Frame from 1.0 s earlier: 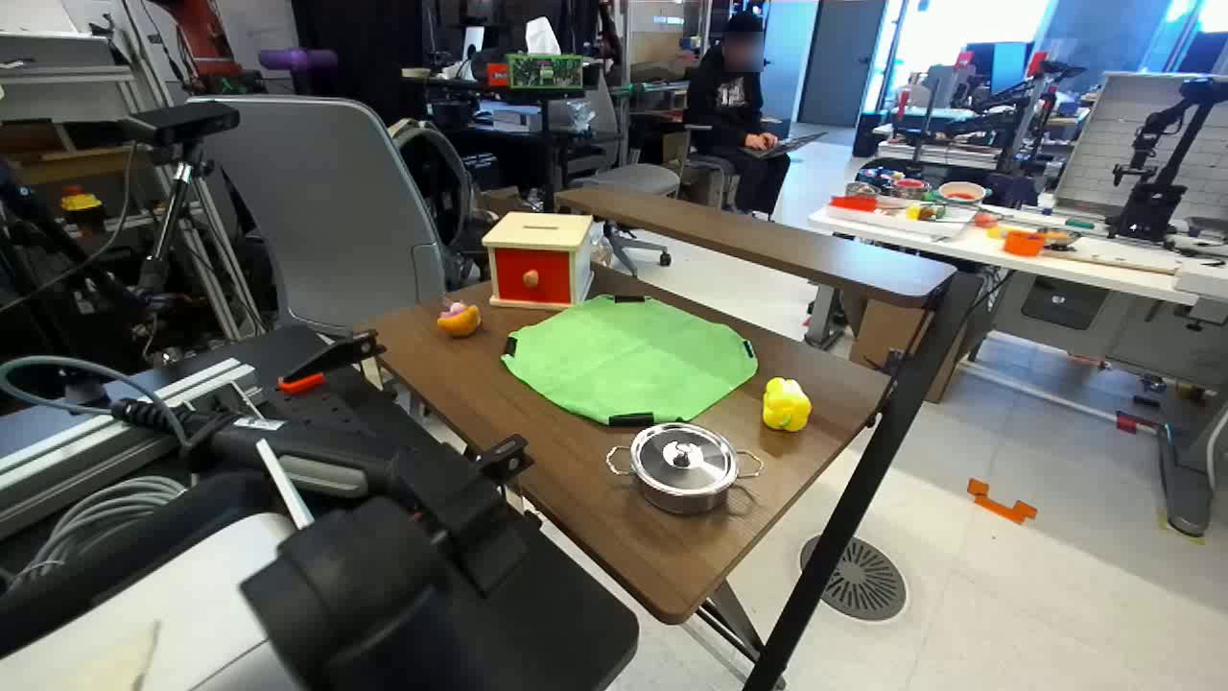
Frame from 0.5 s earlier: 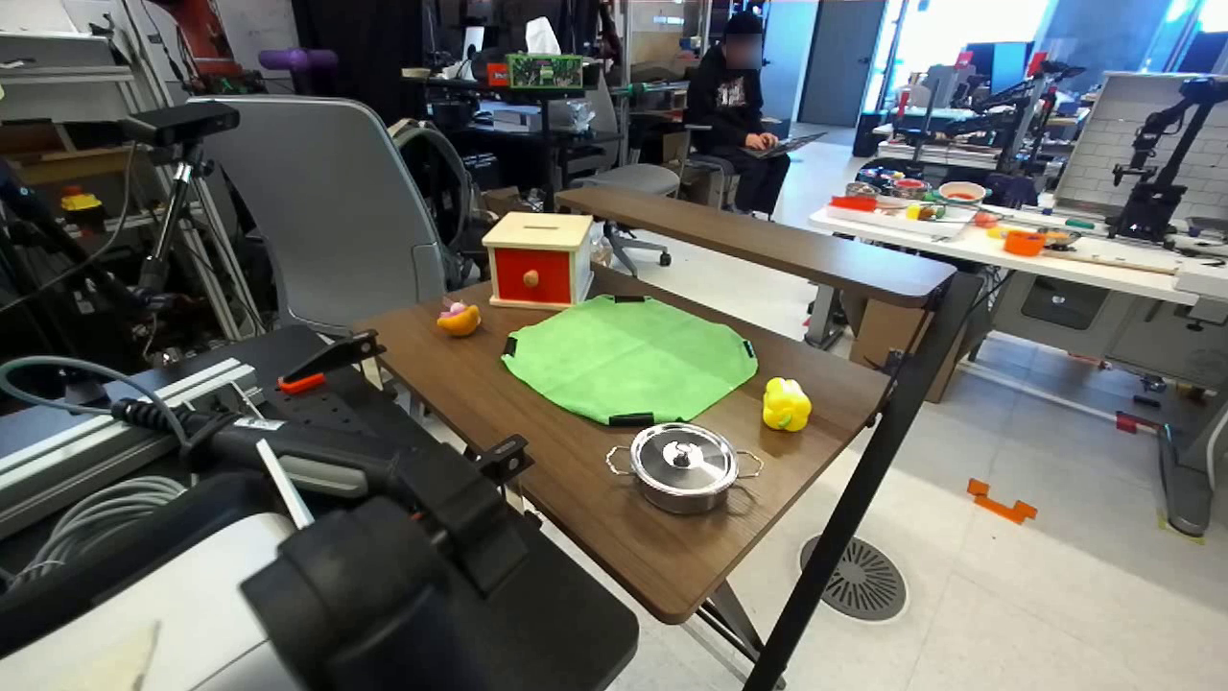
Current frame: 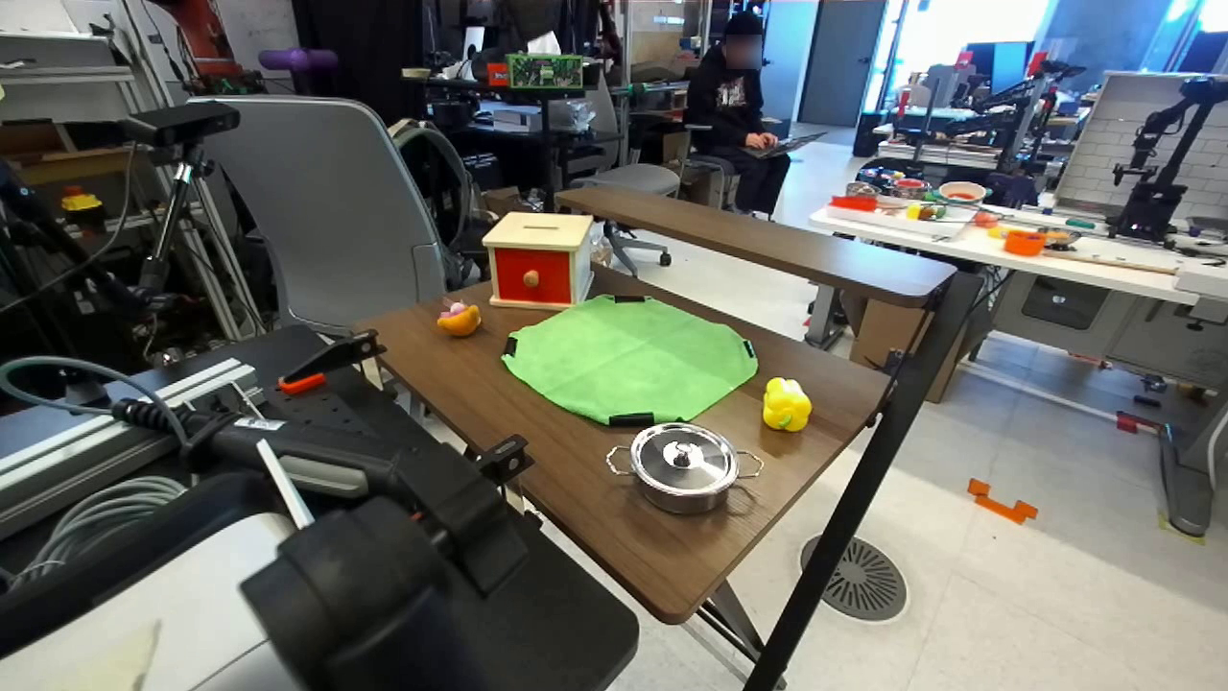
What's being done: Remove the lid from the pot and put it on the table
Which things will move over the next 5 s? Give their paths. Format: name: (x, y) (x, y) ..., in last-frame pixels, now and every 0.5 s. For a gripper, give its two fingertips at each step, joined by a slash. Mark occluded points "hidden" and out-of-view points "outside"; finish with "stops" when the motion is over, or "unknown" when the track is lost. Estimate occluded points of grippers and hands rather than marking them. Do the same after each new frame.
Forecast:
round steel lid with knob: (683, 457) (683, 457) (683, 457) (683, 457) (683, 457) (689, 460) (694, 464) (688, 464) (635, 451) (583, 438) (561, 444)
gripper: outside/(548, 36) (673, 265)/(611, 226) (670, 380)/(627, 322) (680, 462)/(637, 398) (695, 497)/(648, 432) (706, 494)/(669, 447) (702, 471)/(691, 458) (702, 467)/(691, 453) (655, 411)/(642, 401) (576, 411)/(564, 403) (548, 454)/(537, 445)

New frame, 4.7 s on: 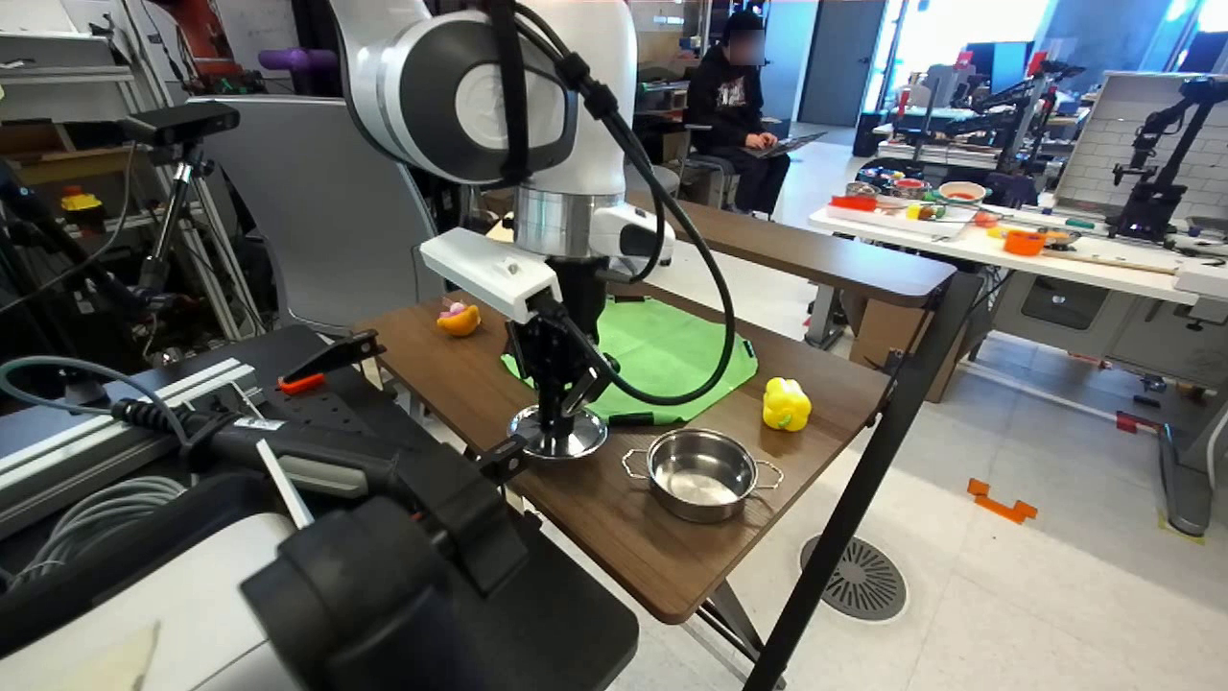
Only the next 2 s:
round steel lid with knob: (558, 432) (564, 455) (571, 473) stops
gripper: (561, 431)/(549, 422) (549, 465)/(537, 455) (577, 473)/(565, 464) (587, 482)/(565, 465) (611, 484)/(557, 446)

